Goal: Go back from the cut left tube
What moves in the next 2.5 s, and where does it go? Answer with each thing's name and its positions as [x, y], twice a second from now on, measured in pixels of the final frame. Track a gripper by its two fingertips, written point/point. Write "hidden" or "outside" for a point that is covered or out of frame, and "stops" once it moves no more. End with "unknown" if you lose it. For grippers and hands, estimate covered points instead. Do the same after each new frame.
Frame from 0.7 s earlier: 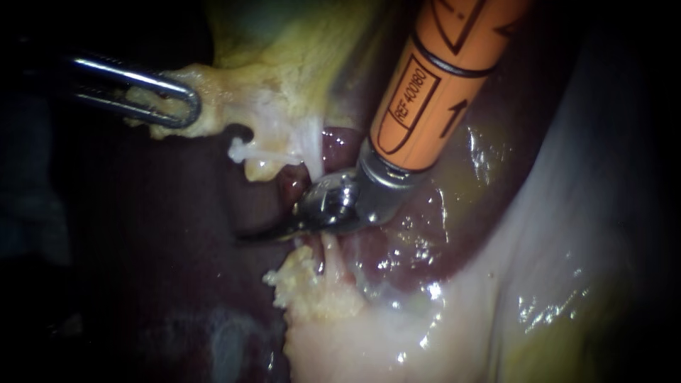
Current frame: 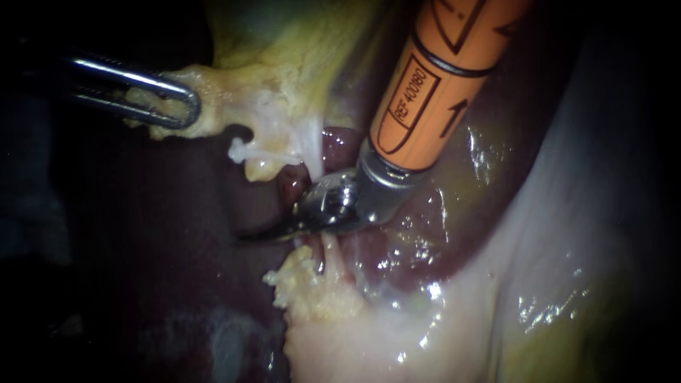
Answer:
yellow-green gallbladder: [285, 70] [285, 70] [285, 70] [285, 70] [288, 73] [299, 77]
white surgical clip: [262, 153] [262, 153] [262, 153] [262, 153] [269, 158] [287, 166]
left gripper: [199, 109]/[191, 117] [199, 109]/[191, 117] [197, 108]/[190, 117] [196, 107]/[188, 116] [205, 117]/[197, 126] [232, 125]/[223, 134]
right gripper: [235, 236]/[235, 240] [244, 230]/[243, 274] [271, 231]/[279, 282] [360, 201]/[362, 264] [388, 187]/[392, 252] [399, 188]/[401, 252]

